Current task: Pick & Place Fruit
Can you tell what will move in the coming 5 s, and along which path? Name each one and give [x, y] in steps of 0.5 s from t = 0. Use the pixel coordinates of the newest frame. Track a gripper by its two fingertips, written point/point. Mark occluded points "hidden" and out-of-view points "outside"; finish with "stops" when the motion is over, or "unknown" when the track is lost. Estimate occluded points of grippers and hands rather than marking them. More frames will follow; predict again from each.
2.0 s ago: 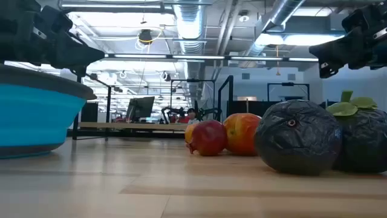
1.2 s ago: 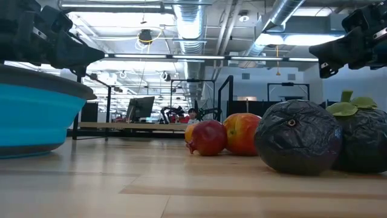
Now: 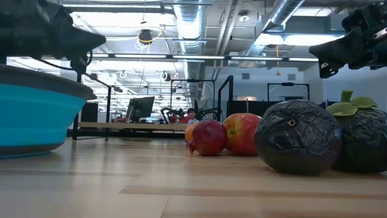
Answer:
blue collapsible bowl: [33, 111] [33, 111] [33, 111] [33, 111] [51, 108] [95, 101] [138, 94] [153, 97] [149, 105] [145, 106] [144, 107]
robot's left gripper: [107, 40]/[107, 40] [127, 20]/[127, 20] [95, 43]/[90, 37] [7, 95]/[11, 91] [12, 112]/[16, 109] [135, 66]/[135, 65] [142, 73]/[142, 72] [133, 88]/[134, 88] [131, 95]/[132, 94] [126, 95]/[129, 95] [122, 86]/[130, 86]

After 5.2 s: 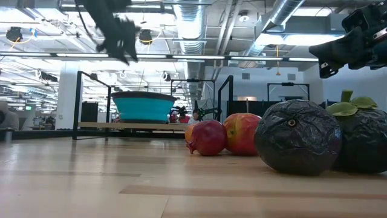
dark mangosteen with green leaves: [359, 136] [359, 136] [359, 136] [359, 136] [359, 136] [358, 136] [350, 125] [291, 82] [200, 59] [191, 57] [188, 54]
robot's left gripper: [131, 62]/[138, 59] outside outside outside outside [150, 6]/outside [149, 9]/[148, 1] [156, 11]/[155, 4] [179, 38]/[174, 24] [183, 57]/[183, 45] [185, 57]/[184, 46]
robot's right gripper: [310, 51]/[310, 51] [310, 51]/[310, 51] outside [293, 31]/[290, 42] outside/[306, 46] [376, 93]/[313, 119] [379, 148]/[328, 152] [285, 43]/[268, 64] [191, 65]/[191, 76] [186, 56]/[185, 68] [181, 48]/[181, 62]

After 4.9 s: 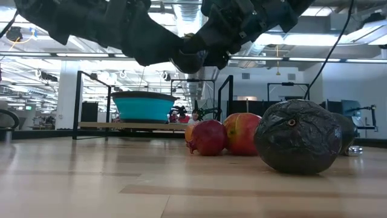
dark mangosteen with green leaves: [188, 54] [188, 53] [189, 56] [187, 59] [182, 54] [162, 45] [149, 86] [143, 97] hidden hidden hidden
robot's left gripper: [184, 58]/[184, 46] [185, 54]/[184, 47] [185, 57]/[183, 50] [184, 59]/[182, 52] [182, 61]/[180, 54] [154, 47]/[161, 43] [148, 91]/[156, 90] [144, 103]/[153, 104] [142, 101]/[154, 103] [148, 59]/[159, 57] [166, 28]/[169, 21]
robot's right gripper: [182, 49]/[182, 63] [180, 47]/[181, 62] [186, 55]/[186, 69] [186, 54]/[186, 68] [201, 74]/[202, 91] [188, 62]/[194, 78] [185, 59]/[191, 74] [185, 59]/[191, 74] [186, 59]/[191, 74] [206, 40]/[210, 55] [278, 74]/[276, 83]

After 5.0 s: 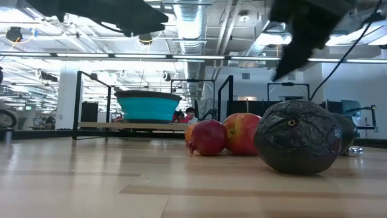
yellow bell pepper: hidden hidden [276, 130] [280, 126] [253, 66] [216, 39] [202, 46] [200, 46] [193, 50] [176, 54] [164, 56]
robot's left gripper: [166, 28]/[169, 21] [187, 53]/[191, 46] [189, 52]/[192, 46] [189, 52]/[192, 45] [194, 18]/[193, 9] [196, 3]/outside [201, 22]/[183, 16] [210, 31]/[198, 37] [209, 35]/[200, 40] [182, 37]/[168, 29] [164, 59]/[171, 55]
robot's right gripper: [278, 74]/[276, 83] [304, 106]/[294, 112] [284, 142]/[272, 138] [284, 143]/[276, 140] [234, 46]/[229, 61] [212, 31]/[195, 61] [202, 24]/[180, 57] [196, 24]/[178, 56] [197, 21]/[177, 60] [220, 44]/[209, 75] [209, 42]/[206, 62]

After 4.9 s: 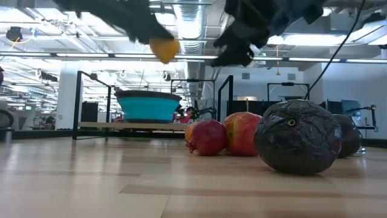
yellow bell pepper: [164, 47] [160, 93] hidden hidden hidden hidden hidden hidden hidden hidden hidden
dark red apple: hidden hidden hidden hidden hidden hidden hidden [203, 62] [200, 57] [181, 47] [163, 49]
robot's left gripper: [167, 45]/[172, 42] [162, 90]/[169, 88] [158, 93]/[169, 93] [169, 41]/[174, 34] [183, 41]/[183, 30] [188, 56]/[189, 47] [192, 41]/[182, 35] [207, 47]/[204, 57] [208, 49]/[207, 59] [193, 64]/[189, 72] [160, 40]/[169, 33]
robot's right gripper: [211, 45]/[209, 64] [206, 31]/[203, 54] [207, 31]/[204, 54] [253, 72]/[252, 83] [228, 111]/[246, 127] [225, 137]/[239, 144] [216, 81]/[220, 93] [195, 55]/[198, 72] [195, 49]/[197, 68] [211, 60]/[212, 88] [191, 40]/[195, 65]

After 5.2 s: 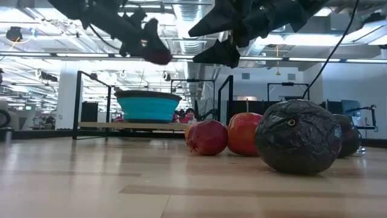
dark red apple: [158, 54] [152, 81] hidden hidden hidden hidden hidden hidden hidden hidden hidden
robot's left gripper: [157, 58]/[167, 53] [148, 83]/[161, 83] [145, 91]/[160, 93] [145, 81]/[161, 81] [165, 31]/[171, 21] [187, 32]/[192, 21] [200, 57]/[208, 47] [203, 108]/[218, 95] [203, 108]/[220, 103] [200, 106]/[218, 103] [192, 111]/[212, 107]
robot's right gripper: [189, 35]/[192, 60] [189, 36]/[192, 59] [189, 36]/[192, 59] [189, 36]/[192, 59] [189, 45]/[200, 59] [207, 51]/[219, 56] [257, 60]/[263, 66] [262, 73]/[275, 78] [261, 72]/[273, 77] stops

